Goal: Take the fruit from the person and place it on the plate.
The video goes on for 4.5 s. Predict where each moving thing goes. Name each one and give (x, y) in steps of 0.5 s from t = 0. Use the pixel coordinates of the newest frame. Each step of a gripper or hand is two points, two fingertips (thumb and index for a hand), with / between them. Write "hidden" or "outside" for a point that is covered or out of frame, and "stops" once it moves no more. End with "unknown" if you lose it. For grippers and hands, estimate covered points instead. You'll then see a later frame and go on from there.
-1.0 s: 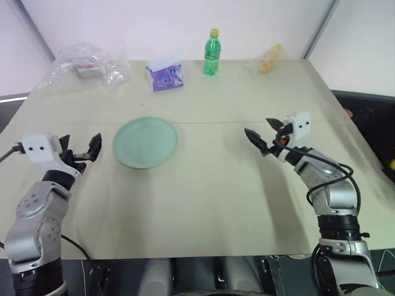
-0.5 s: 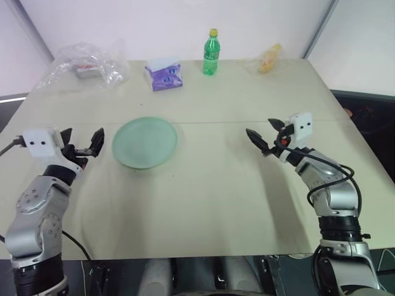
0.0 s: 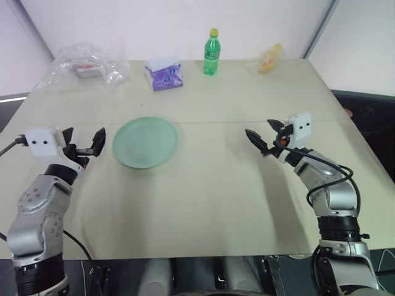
yellow banana: hidden hidden (199, 85) (196, 81) (195, 83) (201, 83) (196, 87) (161, 108) (130, 119) (129, 141)
left gripper: (73, 128)/(104, 128) (73, 129)/(104, 129) (72, 128)/(104, 128) (104, 113)/(131, 128) (109, 110)/(132, 125) (104, 109)/(129, 123) (98, 113)/(125, 126) (88, 130)/(115, 140) (82, 143)/(110, 152) (78, 134)/(108, 144)
right gripper: (245, 129)/(267, 120) (245, 129)/(266, 120) (245, 129)/(267, 119) (245, 131)/(267, 122) (227, 101)/(246, 89) (196, 101)/(213, 91) (186, 100)/(200, 92) (157, 125)/(167, 113) (133, 133)/(143, 117) (134, 125)/(149, 101)
person's hand: outside outside (214, 46)/(218, 52) (211, 43)/(215, 48) (208, 43)/(213, 49) (214, 40)/(219, 46) (227, 47)/(232, 54) (295, 92)/(297, 94) (375, 122)/(373, 117) (375, 125)/(373, 120)

